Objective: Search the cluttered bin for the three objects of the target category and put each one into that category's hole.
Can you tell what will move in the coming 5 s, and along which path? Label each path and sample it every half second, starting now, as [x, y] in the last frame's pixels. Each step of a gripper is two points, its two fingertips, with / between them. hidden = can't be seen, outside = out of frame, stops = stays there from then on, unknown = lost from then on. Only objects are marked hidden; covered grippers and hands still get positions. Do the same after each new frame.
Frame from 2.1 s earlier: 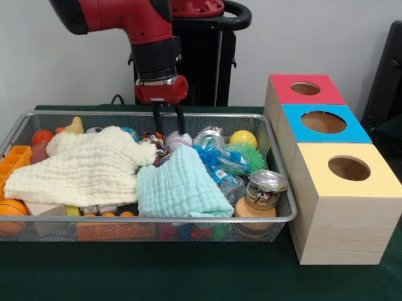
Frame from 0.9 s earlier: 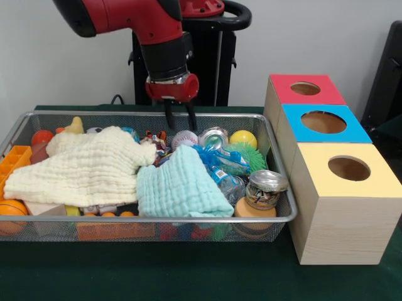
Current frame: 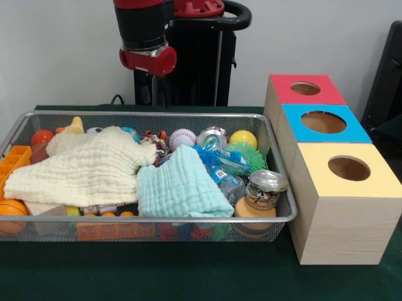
gripper: [165, 107]/[149, 103] [178, 116]/[160, 114] [185, 121]/[168, 120] [182, 125]/[168, 123] [164, 125]/[147, 124] [173, 127]/[153, 125] [183, 131]/[161, 130] [159, 130]/[138, 128] [129, 129]/[109, 126] [137, 137]/[118, 134] [158, 136]/[138, 133]

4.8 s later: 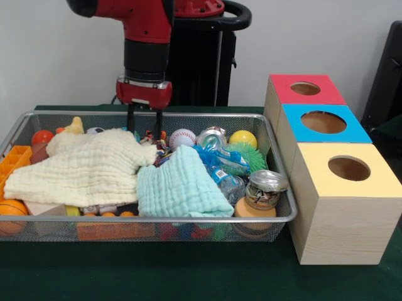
gripper: [153, 138]/[133, 134] [157, 133]/[137, 130] [149, 130]/[130, 127] [152, 127]/[133, 122] [165, 130]/[146, 126] [167, 138]/[148, 135] [165, 141]/[146, 138] [165, 142]/[146, 139] [160, 143]/[160, 143] [161, 143]/[161, 143] [156, 133]/[156, 133]

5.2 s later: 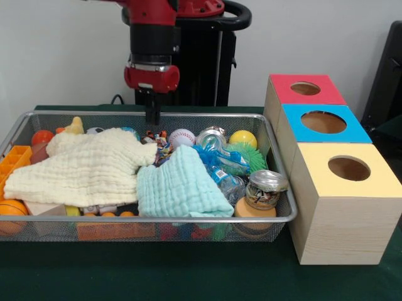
gripper: [150, 123]/[150, 123] [145, 94]/[145, 94] [171, 97]/[171, 97] [207, 120]/[207, 120] [186, 123]/[186, 123] [180, 123]/[180, 123] [190, 124]/[173, 123] stops

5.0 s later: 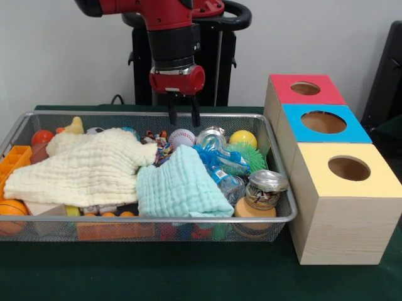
gripper: [191, 125]/[174, 124] [192, 125]/[175, 124] [189, 123]/[171, 121] [168, 118]/[152, 115] [173, 128]/[156, 125] [194, 139]/[176, 137] [193, 141]/[175, 139] [176, 141]/[159, 139] stops

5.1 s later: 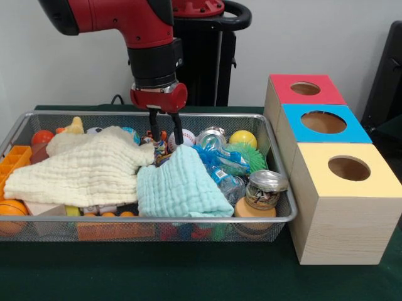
cream cloth: [86, 170] [86, 170] [86, 170] [87, 170] [88, 170] [88, 170] [89, 169] [89, 169] [93, 164] [102, 157] [121, 138]
multicolored rope toy: [156, 151] [156, 151] [157, 152] [160, 153] [165, 152] [166, 152] [165, 153] [164, 151] [162, 123] [163, 96] [171, 68]
gripper: [174, 142]/[157, 140] [171, 143]/[154, 140] [152, 143]/[137, 141] [161, 152]/[145, 150] [180, 153]/[162, 152] [178, 151]/[162, 150] [167, 150]/[167, 150] [166, 147]/[166, 147] [160, 106]/[160, 106] [160, 91]/[160, 91] [173, 45]/[173, 45]

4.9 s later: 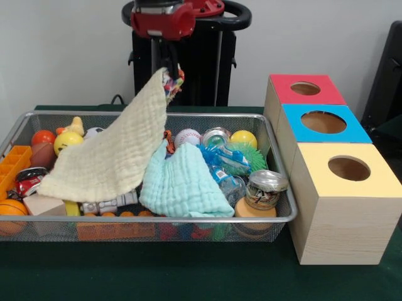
cream cloth: [114, 150] [152, 91] [188, 55] [177, 82] [196, 106] [193, 130] stops
multicolored rope toy: [169, 83] [181, 9] hidden hidden [228, 43] [247, 132] stops
gripper: [168, 74]/[168, 74] outside outside outside outside outside outside [233, 76]/[209, 76] [239, 102]/[216, 103] [218, 103]/[196, 103] [248, 105]/[227, 104]

